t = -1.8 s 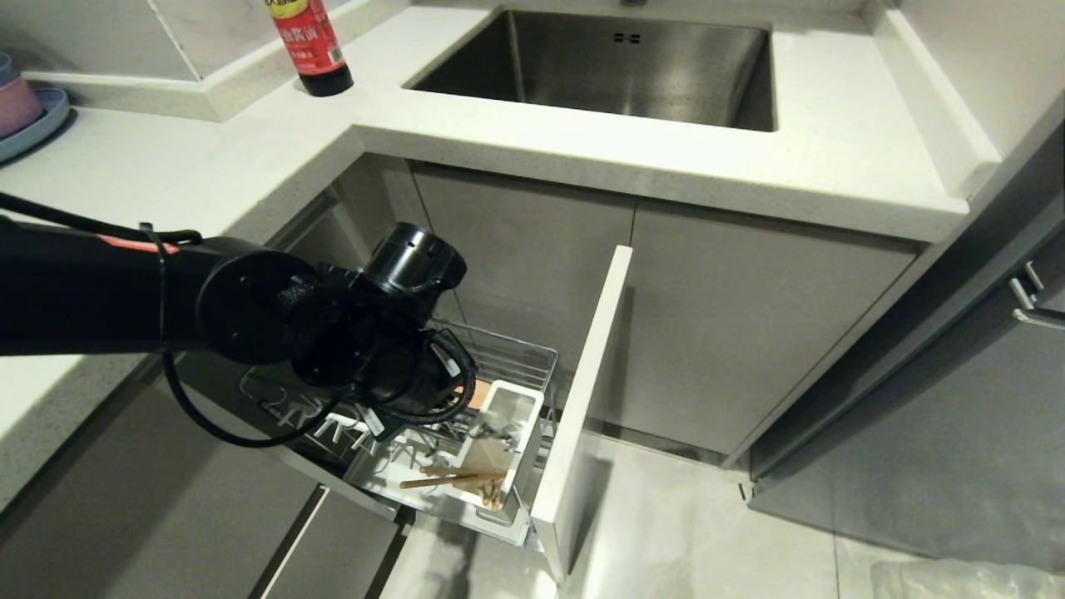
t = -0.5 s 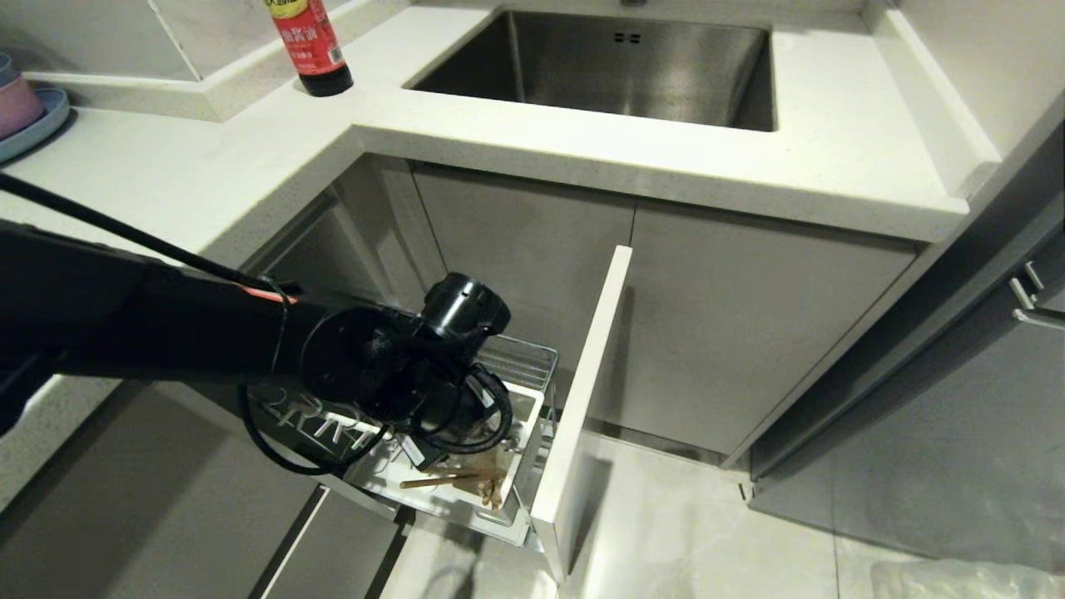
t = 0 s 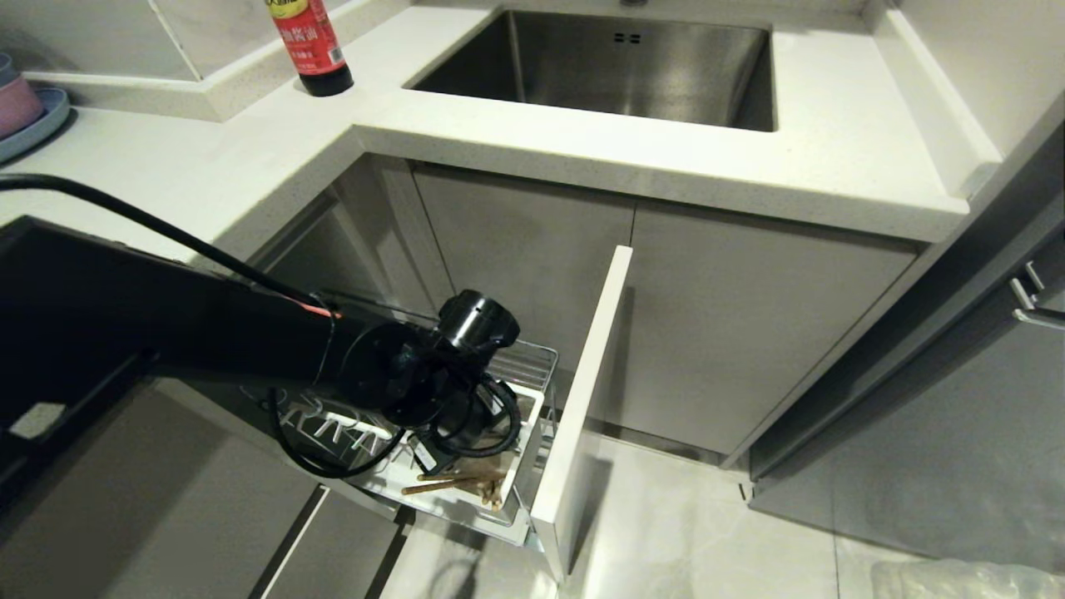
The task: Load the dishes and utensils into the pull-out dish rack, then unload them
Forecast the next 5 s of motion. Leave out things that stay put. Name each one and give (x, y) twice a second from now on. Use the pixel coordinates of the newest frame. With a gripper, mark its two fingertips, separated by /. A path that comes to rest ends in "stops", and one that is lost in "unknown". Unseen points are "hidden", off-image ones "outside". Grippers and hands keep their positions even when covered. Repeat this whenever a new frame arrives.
metal spoon: hidden hidden hidden hidden hidden hidden hidden (403, 375) (212, 234) (60, 121) hidden
robot's left gripper: (442, 465)/(504, 413) (440, 465)/(503, 413) (458, 454)/(493, 425) (476, 440)/(477, 439) (466, 419)/(468, 418) (440, 416)/(441, 415) (417, 415)/(419, 413) (372, 379)/(374, 378) (171, 236)/(173, 233) outside outside

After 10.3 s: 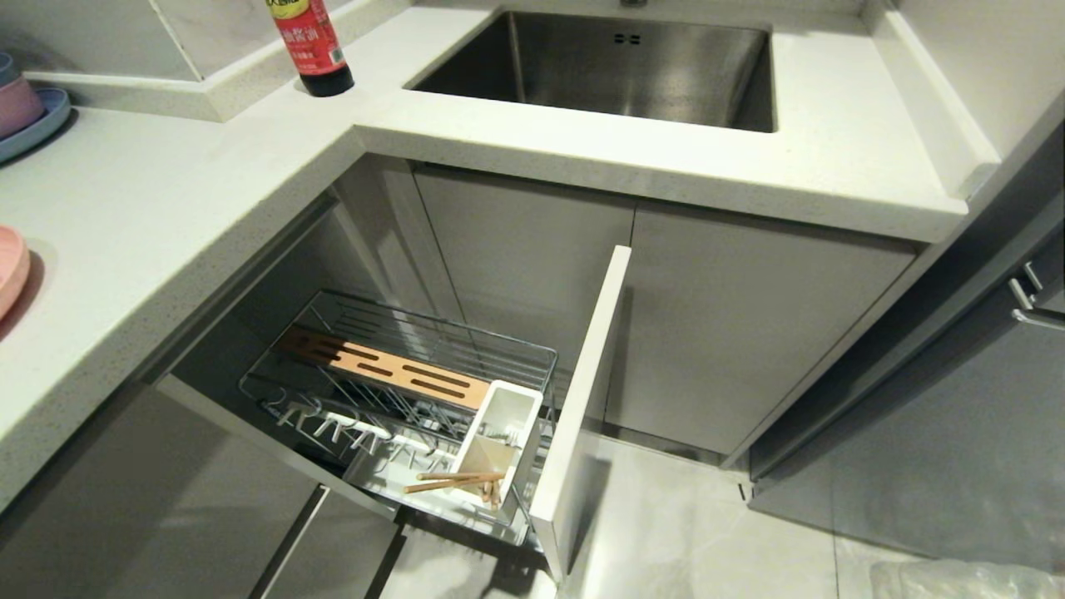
robot's left gripper: outside outside outside outside outside (159, 192)/(161, 191) (264, 370)/(266, 370) (326, 433)/(328, 433) (350, 465)/(395, 461) (358, 486)/(433, 481) (364, 505)/(449, 499)

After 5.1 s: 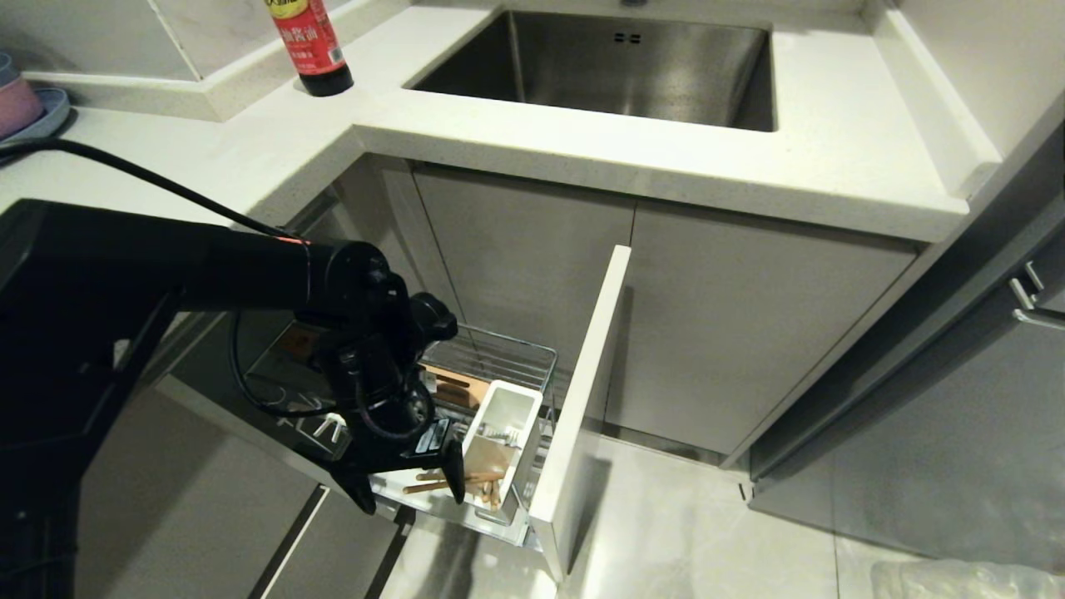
wooden chopsticks: (453, 483) (453, 483) (453, 483) (453, 483) (453, 483) (453, 483) (447, 477) (439, 469) (429, 459) (404, 450) (320, 412)
pull-out wire dish rack: (443, 414) (443, 414) (443, 414) (443, 414) (443, 414) (443, 414) (432, 411) (419, 408) stops
robot's left gripper: (364, 512)/(451, 506) (370, 519)/(457, 509) (373, 530)/(461, 516) (370, 534)/(458, 520) (380, 529)/(465, 515) (393, 526)/(457, 516) (424, 518)/(431, 517) (424, 519)/(431, 517) (413, 506)/(421, 504) (392, 504)/(400, 502) (335, 508)/(345, 505)

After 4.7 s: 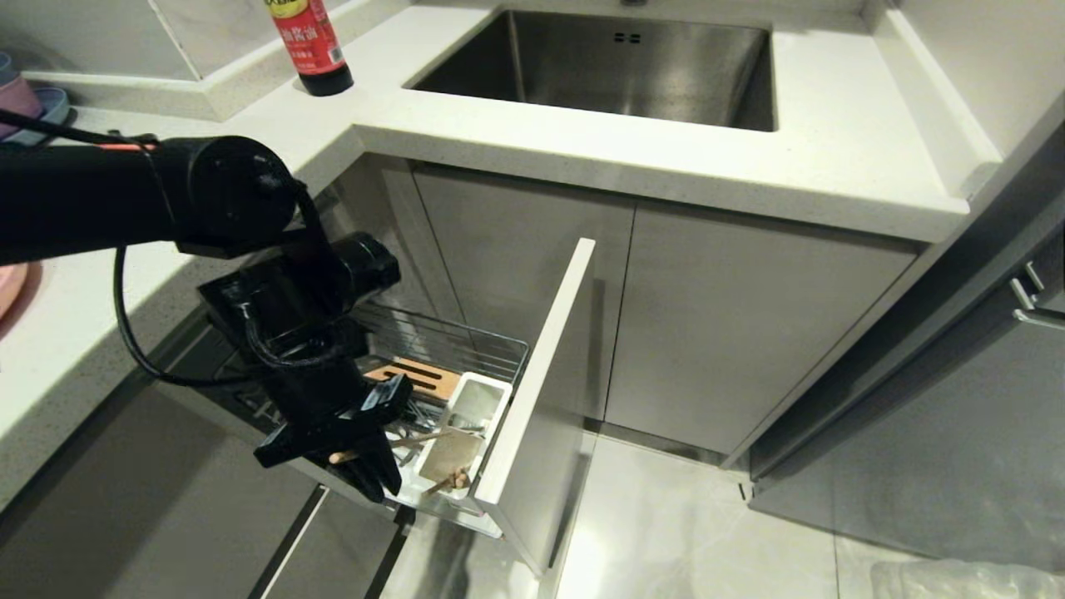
wooden chopsticks: (389, 446) (260, 382) (130, 318) (13, 223) hidden hidden hidden hidden hidden hidden hidden
robot's left gripper: (374, 500)/(383, 497) (290, 515)/(300, 512) (100, 454)/(111, 449) outside outside outside outside outside outside outside outside

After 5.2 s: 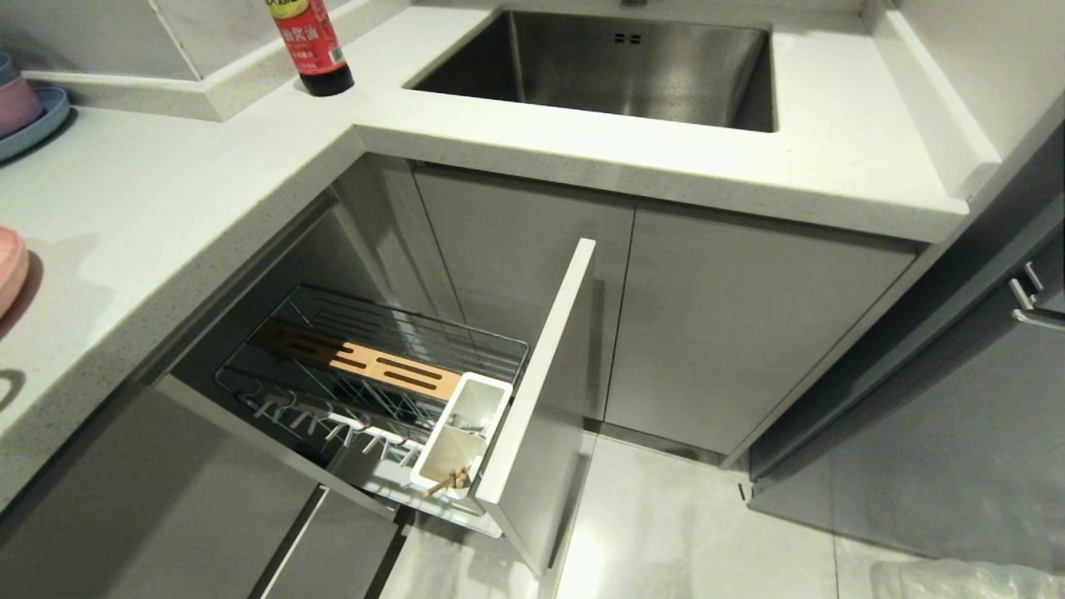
robot's left gripper: outside outside outside outside outside (118, 228)/(120, 227) (259, 413)/(261, 413) (351, 472)/(353, 471) (360, 513)/(403, 497) (353, 539)/(433, 511) (351, 543)/(439, 509)

